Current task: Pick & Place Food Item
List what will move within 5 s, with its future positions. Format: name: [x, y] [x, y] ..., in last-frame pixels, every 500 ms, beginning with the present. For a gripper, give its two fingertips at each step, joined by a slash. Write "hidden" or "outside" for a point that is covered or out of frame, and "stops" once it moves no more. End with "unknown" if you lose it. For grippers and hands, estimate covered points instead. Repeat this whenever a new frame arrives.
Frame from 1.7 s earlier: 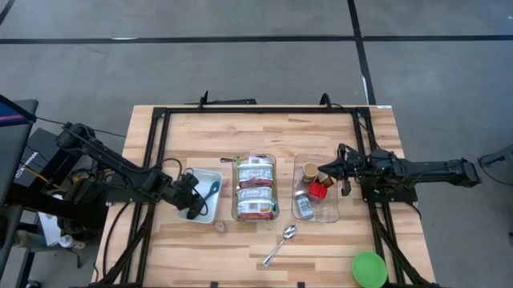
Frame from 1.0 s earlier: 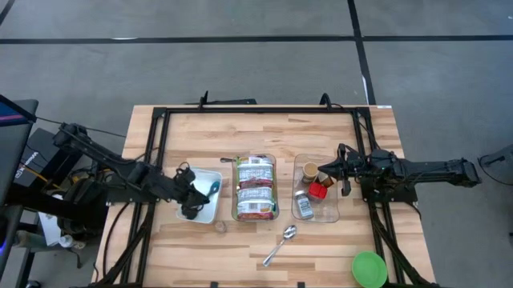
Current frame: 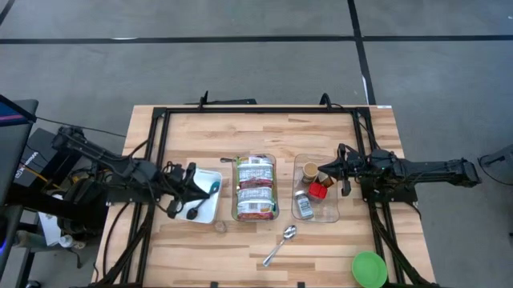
robot's left gripper: [210, 196]/[210, 196] [222, 164]/[222, 164] [217, 133]/[217, 133] [216, 138]/[216, 138] [222, 155]/[222, 155] [230, 149]/[230, 149] [227, 146]/[227, 146] [235, 151]/[235, 151] [238, 160]/[238, 160] [240, 167]/[240, 167] [243, 146]/[243, 146]

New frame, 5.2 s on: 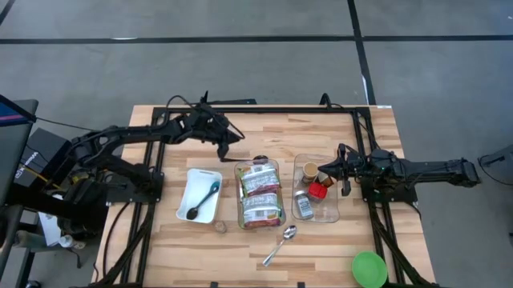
robot's left gripper: [240, 140]/[240, 140] [234, 158]/[234, 158] [229, 162]/[229, 162] [227, 160]/[227, 160] [226, 161]/[226, 161] [226, 162]/[226, 162] [227, 161]/[227, 161] [226, 156]/[226, 156] [226, 146]/[226, 146] [238, 133]/[238, 133] [241, 141]/[241, 141]

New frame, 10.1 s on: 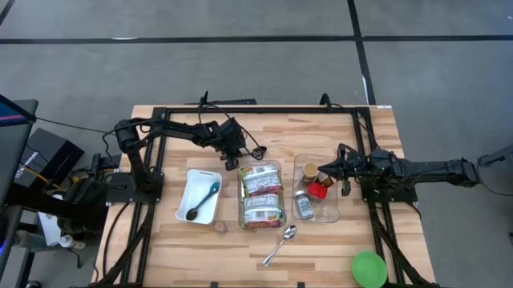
black spoon: [244, 154] [241, 153] [240, 151] [239, 149] [237, 147] [231, 140] [224, 140] [213, 162] [202, 178] [202, 190] [204, 195]
robot's left gripper: [240, 154]/[240, 155] [237, 153]/[237, 154] [235, 150]/[235, 151] [234, 151]/[234, 151] [234, 148]/[234, 149] [233, 140]/[233, 140] [222, 140]/[223, 141] [209, 168]/[209, 168] [199, 180]/[199, 181] [193, 196]/[193, 196] [199, 196]/[200, 197]

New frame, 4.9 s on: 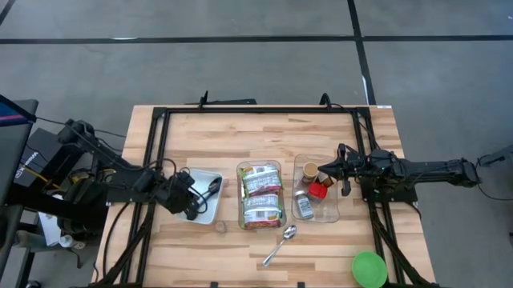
robot's left gripper: [198, 197]/[199, 197] [200, 195]/[200, 196] [198, 197]/[200, 198] [198, 197]/[200, 199] [201, 198]/[203, 200] [213, 198]/[213, 198] [199, 205]/[199, 205] [199, 247]/[199, 247] [192, 265]/[192, 265] [193, 262]/[193, 262] [204, 248]/[204, 248]

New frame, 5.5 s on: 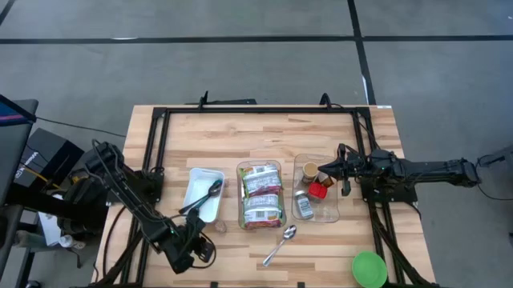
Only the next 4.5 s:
black spoon: [204, 197] [204, 193] [205, 190] [206, 184] [206, 183] [206, 183] [206, 183] [209, 179] stops
white rectangular tray: [203, 195] [203, 191] [204, 187] [206, 183] [206, 182] [206, 182] [206, 182] [209, 178] stops
teal spoon: [208, 198] [208, 194] [208, 190] [210, 184] [210, 183] [210, 183] [210, 183] [213, 180] stops
small dark spoon: [202, 203] [203, 200] [203, 196] [205, 191] [205, 190] [205, 190] [205, 190] [209, 186] stops
robot's left gripper: [209, 246]/[209, 246] [208, 227]/[208, 227] [210, 216]/[210, 216] [214, 210]/[214, 210] [218, 219]/[218, 219] [205, 239]/[205, 239] [207, 234]/[207, 234] [207, 230]/[207, 231] [206, 234]/[206, 240] [209, 239]/[209, 244]

